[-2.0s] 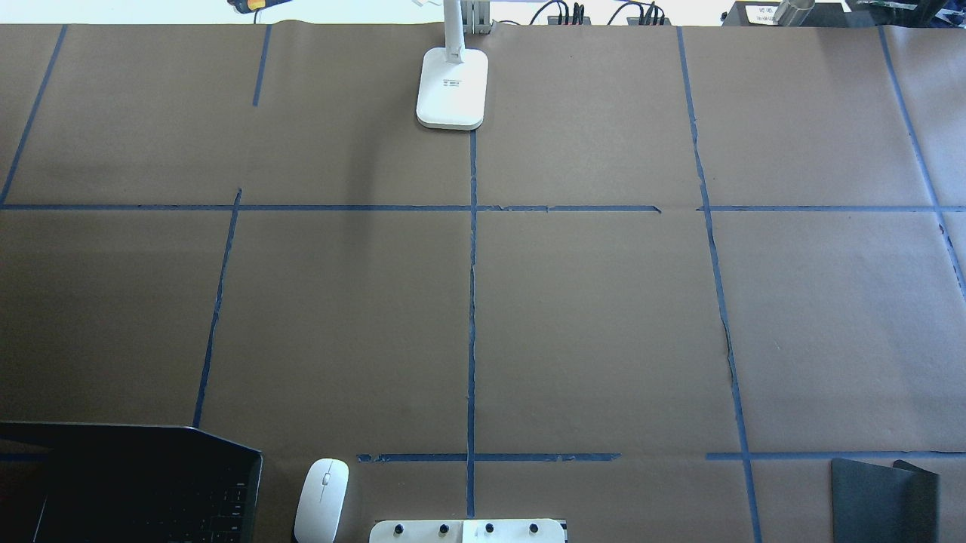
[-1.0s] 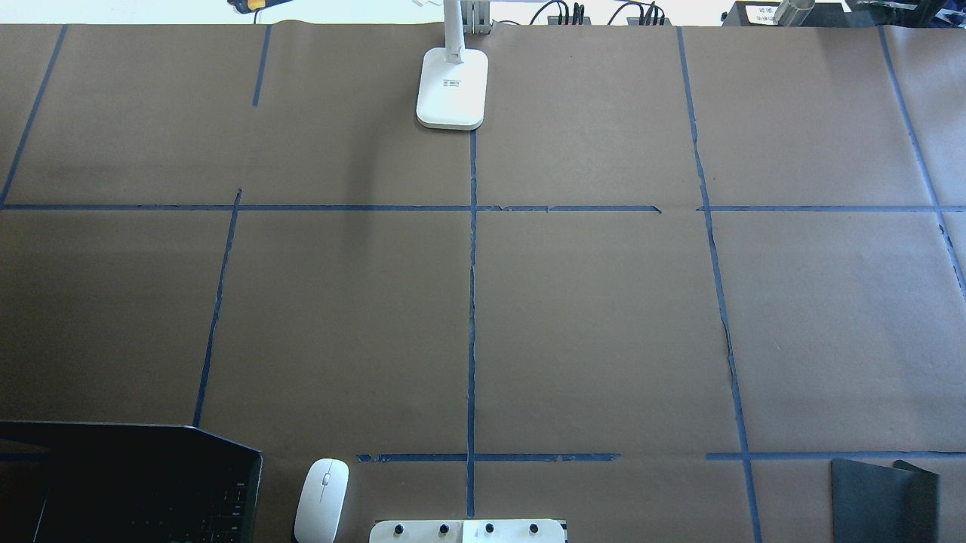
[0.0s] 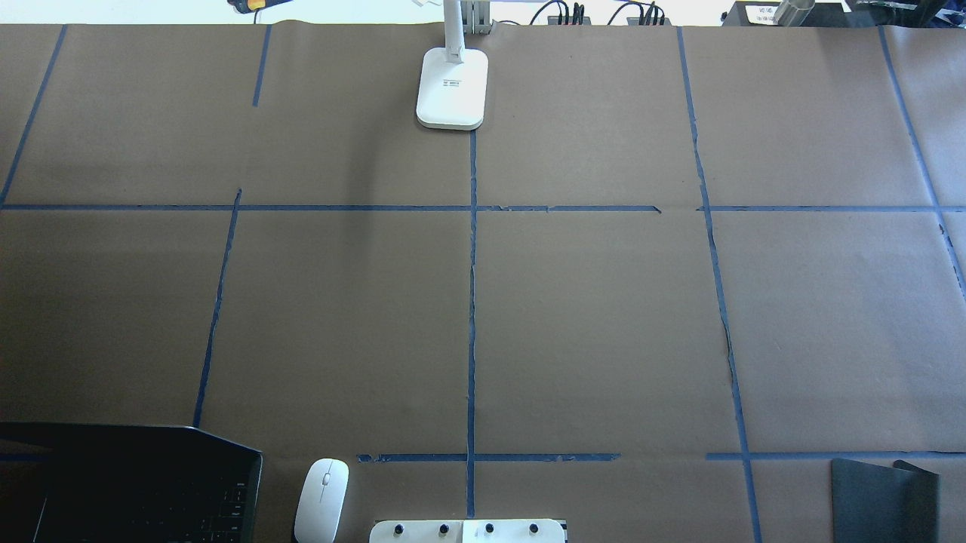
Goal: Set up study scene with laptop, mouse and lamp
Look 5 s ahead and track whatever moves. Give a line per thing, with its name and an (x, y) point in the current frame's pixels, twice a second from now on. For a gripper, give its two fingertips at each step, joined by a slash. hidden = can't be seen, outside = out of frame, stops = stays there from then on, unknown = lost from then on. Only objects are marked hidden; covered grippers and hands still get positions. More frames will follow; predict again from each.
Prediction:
open gray laptop: (130, 489) (130, 489) (130, 489) (130, 489) (130, 489) (132, 482) (135, 472) (151, 449) (198, 351) (267, 243) (337, 167)
robot's left gripper: outside (32, 209)/(42, 264) (71, 328)/(51, 404) (87, 399)/(51, 480) (86, 407)/(51, 484) (86, 421)/(69, 458) (78, 408)/(76, 412) (94, 361)/(92, 365) (139, 265)/(138, 269) (237, 160)/(237, 164) (323, 86)/(323, 89)

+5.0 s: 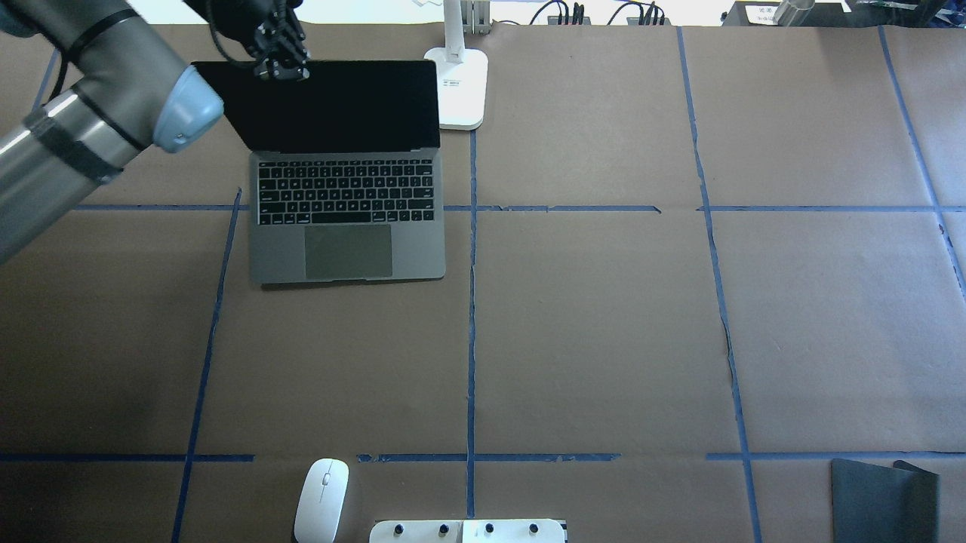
open gray laptop: (337, 167) (361, 161) stops
robot's left gripper: (323, 86)/(323, 89) (356, 85)/(356, 89) (356, 71)/(354, 97) (292, 22)/(290, 75) (169, 39)/(174, 88) (77, 79)/(104, 109) (17, 118)/(54, 137) (11, 126)/(50, 144) (11, 125)/(51, 143) stops
robot's right gripper: outside outside outside outside outside outside outside (945, 371)/outside (905, 447)/(964, 448) (903, 484)/(964, 486) (896, 499)/(955, 503)

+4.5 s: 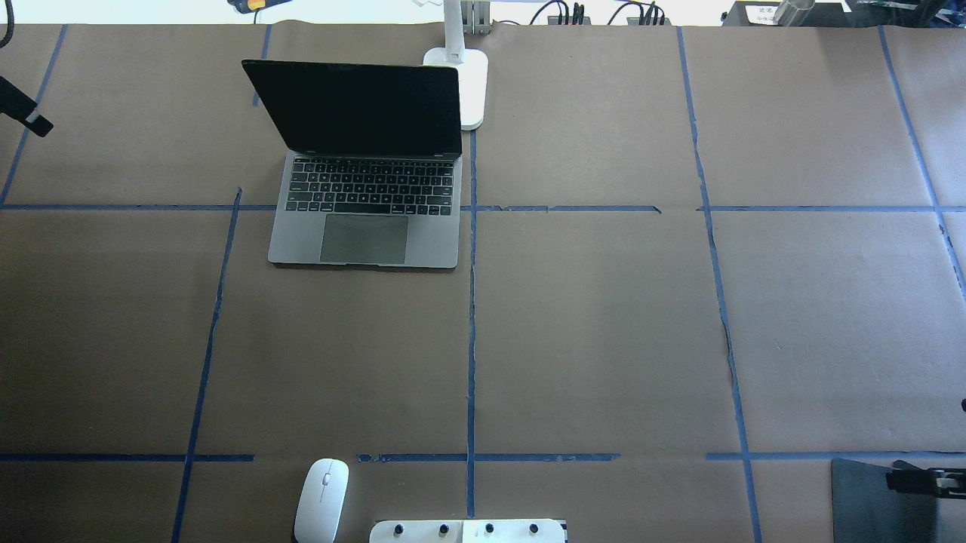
dark mouse pad: (884, 504) (881, 505) (878, 506) (866, 506) (832, 484) (765, 424) (691, 346) (604, 265) (546, 219) (527, 208) (534, 208)
robot's right gripper: (903, 484)/(964, 486) (896, 499)/(955, 503) (907, 500)/(955, 504) (925, 500)/(926, 500) (887, 467)/(888, 467) (811, 395)/(812, 395) (729, 311)/(729, 311) (636, 228)/(637, 229) (581, 185)/(582, 185) (555, 172)/(557, 173) (571, 164)/(609, 180)

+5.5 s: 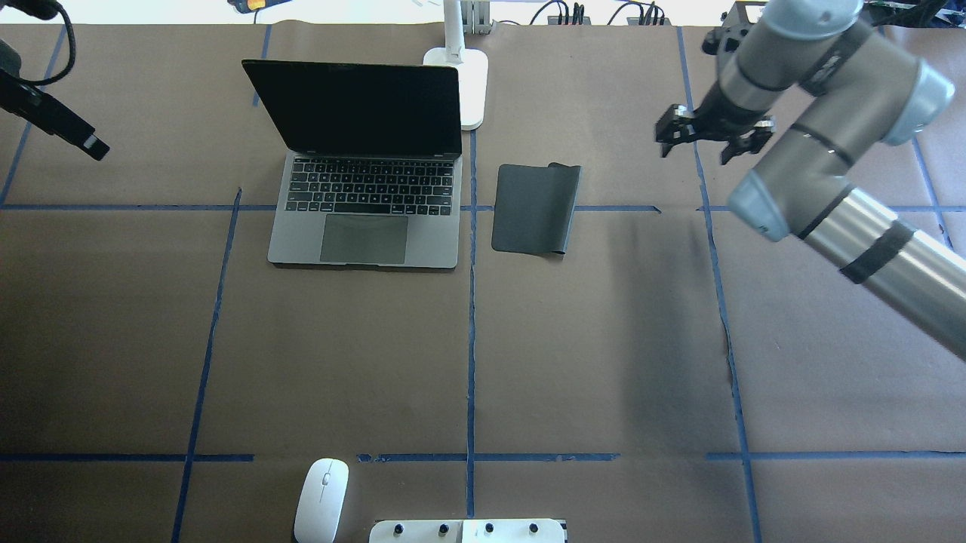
white computer mouse: (321, 501) (321, 501) (321, 501) (321, 501) (321, 501) (321, 501) (322, 501) (324, 501) (326, 499) (324, 484) (346, 426)
robot's left gripper: (68, 138)/(111, 160) (92, 200)/(145, 222) (132, 260)/(189, 281) (201, 339)/(260, 354) (255, 436)/(316, 448) (274, 489)/(334, 504) (293, 512)/(352, 528) (306, 513)/(365, 529) (310, 507)/(351, 517) (309, 490)/(350, 499) (327, 435)/(369, 444)
robot's right gripper: (668, 156)/(722, 162) (831, 144)/(886, 137) outside outside outside stops

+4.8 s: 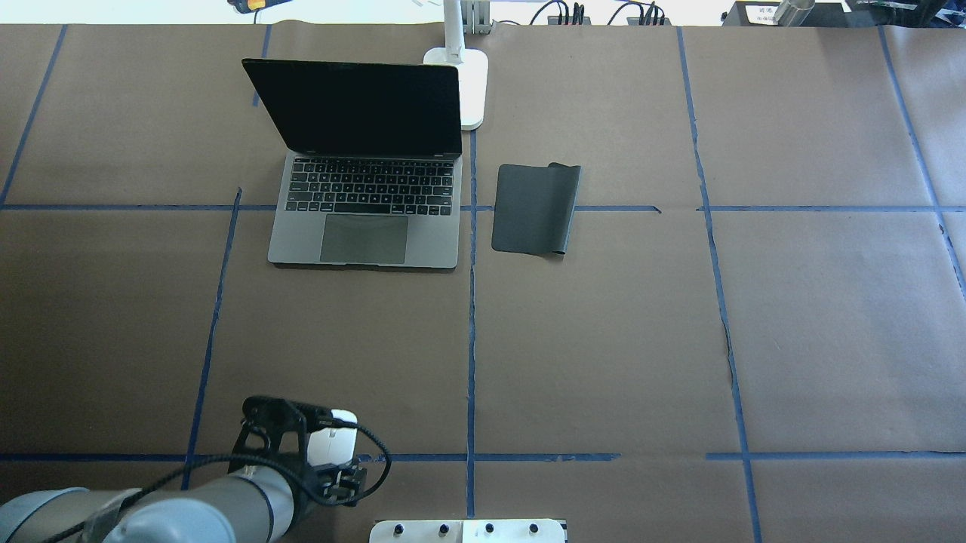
white computer mouse: (331, 456) (377, 368) (456, 297) (520, 248) (558, 211) (549, 207) stops
robot's left gripper: (316, 461)/(357, 470) (359, 374)/(401, 381) (439, 302)/(479, 305) (526, 245)/(565, 247) (545, 214)/(581, 216) (539, 211)/(573, 213) (533, 211)/(582, 215) (528, 198)/(582, 201) (483, 203)/(539, 206) (366, 225)/(424, 237) (211, 203)/(268, 230)

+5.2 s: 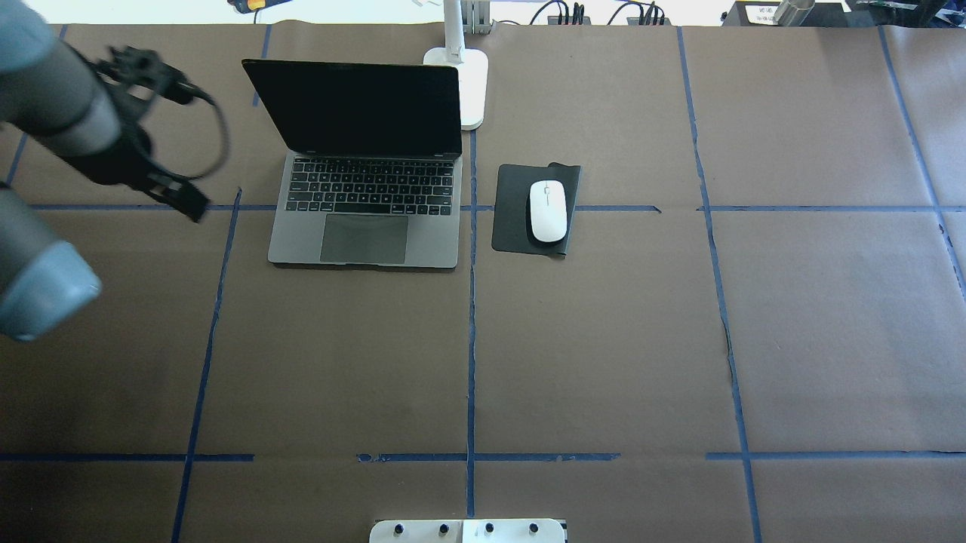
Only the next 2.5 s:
robot's left gripper: (144, 189)/(200, 218) outside outside outside stops

